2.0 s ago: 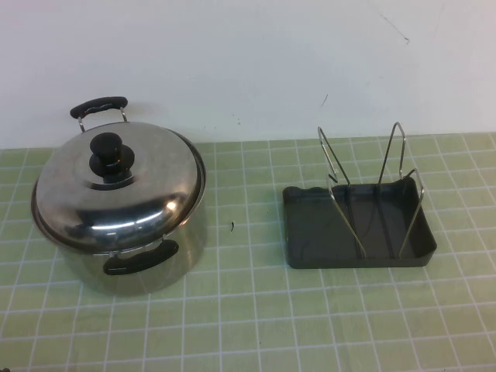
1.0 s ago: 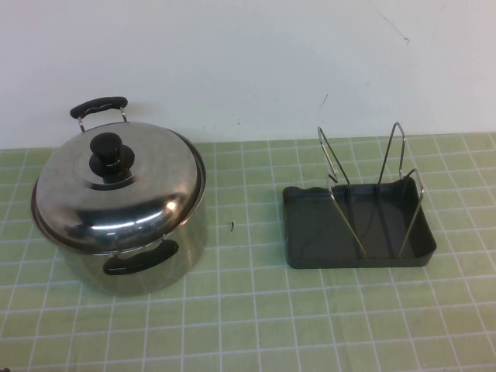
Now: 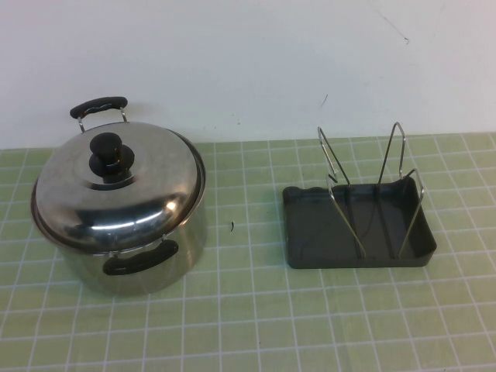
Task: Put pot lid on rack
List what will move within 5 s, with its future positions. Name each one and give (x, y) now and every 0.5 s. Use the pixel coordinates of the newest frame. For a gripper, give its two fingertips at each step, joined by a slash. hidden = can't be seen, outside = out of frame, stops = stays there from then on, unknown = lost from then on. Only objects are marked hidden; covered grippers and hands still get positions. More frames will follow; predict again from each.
steel pot lid with black knob: (116, 186) (116, 186) (116, 186) (116, 186) (116, 186) (109, 112) (200, 74) (298, 93) (350, 112) (378, 110) (410, 93)
robot's left gripper: outside outside outside (66, 120)/(122, 128) (109, 135)/(133, 138) (85, 61)/(112, 65) outside outside outside (327, 15)/(366, 39) (308, 56)/(381, 90)
robot's right gripper: outside outside outside outside outside outside outside outside outside/(489, 144) (445, 108)/(437, 108) (437, 87)/(439, 87)

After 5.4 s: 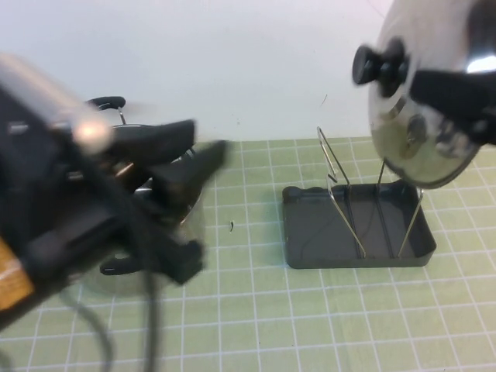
steel pot lid with black knob: (436, 80) (381, 125) (366, 146) (365, 156) stops
robot's left gripper: (215, 128)/(251, 148) (158, 194)/(158, 195) (157, 205)/(158, 206) (150, 222)/(150, 223) (111, 223)/(111, 224) outside outside (17, 345)/(17, 346) (17, 345)/(18, 345) (2, 349)/(2, 349) outside
robot's right gripper: (440, 78)/(447, 76) (364, 135)/(370, 134) (353, 171)/(358, 168) (347, 186)/(368, 170) (398, 118)/(438, 93) outside outside outside outside stops

